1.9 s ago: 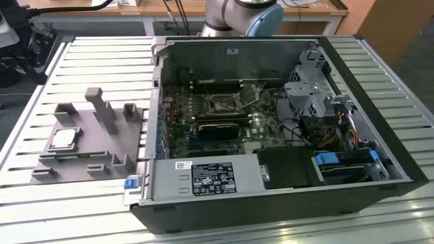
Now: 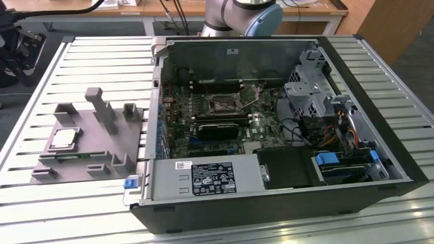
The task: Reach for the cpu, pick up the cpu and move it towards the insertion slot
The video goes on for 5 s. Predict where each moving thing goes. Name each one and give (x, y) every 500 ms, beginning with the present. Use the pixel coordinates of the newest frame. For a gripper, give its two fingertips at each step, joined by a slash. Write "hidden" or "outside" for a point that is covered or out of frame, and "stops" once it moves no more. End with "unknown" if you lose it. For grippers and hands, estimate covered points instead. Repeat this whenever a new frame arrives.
gripper: (35, 85)/(35, 85) (33, 86)/(33, 86) (40, 88)/(26, 88) (46, 90)/(21, 91) (52, 93)/(16, 94) (54, 96)/(18, 96) (54, 100)/(18, 101) (55, 104)/(19, 105) (57, 107)/(22, 108) (59, 110)/(24, 111) (60, 113)/(26, 114)

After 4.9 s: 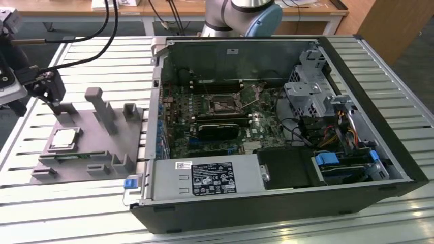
gripper: (60, 112)/(25, 113) (61, 115)/(27, 116) (63, 118)/(30, 119) (65, 121)/(32, 122) (67, 125)/(35, 126) (69, 127)/(38, 128) (72, 129)/(38, 130) (74, 131)/(40, 132) (75, 133)/(42, 134) (77, 135)/(44, 136) (78, 137)/(45, 137)

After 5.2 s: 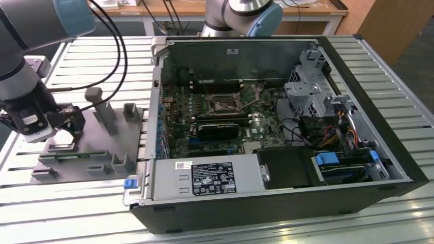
square silver CPU: (64, 138) (64, 138) (64, 138) (64, 138) (64, 138) (60, 134) (55, 130) (49, 124) (43, 117) (37, 110) (30, 103)
gripper: (78, 137)/(46, 138) (79, 138)/(48, 139) (80, 139)/(49, 139) (79, 140)/(51, 140) (76, 140)/(55, 141) (74, 137)/(52, 137) (70, 132)/(47, 132) (66, 126)/(42, 127) (61, 120)/(36, 121) (56, 114)/(30, 114) (49, 105)/(22, 105)

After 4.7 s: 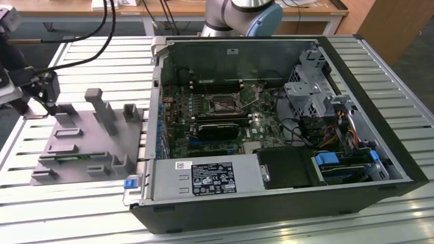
square silver CPU: (35, 109) (27, 99) (18, 90) (9, 80) (3, 72) (6, 69) (16, 68) (28, 68) (40, 68) (52, 68) (66, 67)
gripper: (53, 111)/(27, 111) (46, 102)/(19, 102) (40, 94)/(11, 94) (33, 85)/(3, 85) (25, 76)/outside (29, 73)/outside (41, 73)/(9, 72) (54, 74)/(23, 73) (66, 74)/(35, 73) (77, 75)/(47, 73) (91, 74)/(62, 73)

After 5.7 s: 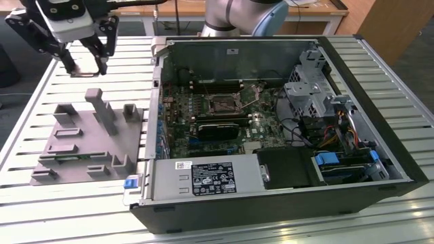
square silver CPU: (85, 67) (96, 68) (106, 68) (118, 68) (131, 69) (144, 70) (157, 70) (170, 71) (182, 72) (193, 73) (205, 73)
gripper: (111, 74)/(82, 73) (122, 75)/(94, 74) (132, 76)/(104, 74) (142, 75)/(115, 75) (156, 76)/(129, 76) (169, 78)/(143, 78) (181, 79)/(156, 78) (193, 79)/(169, 79) (205, 80)/(181, 80) (217, 81)/(193, 81) (228, 82)/(205, 82)

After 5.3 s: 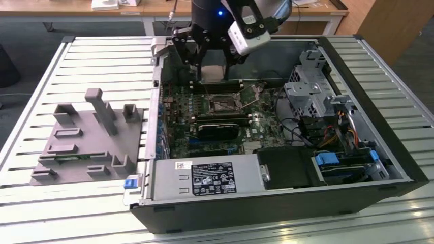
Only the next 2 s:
square silver CPU: (212, 74) (215, 72) (218, 69) (221, 67) (224, 65)
gripper: (233, 82)/(210, 82) (236, 80)/(214, 80) (238, 76)/(217, 76) (240, 74)/(219, 74) (242, 72)/(221, 71)

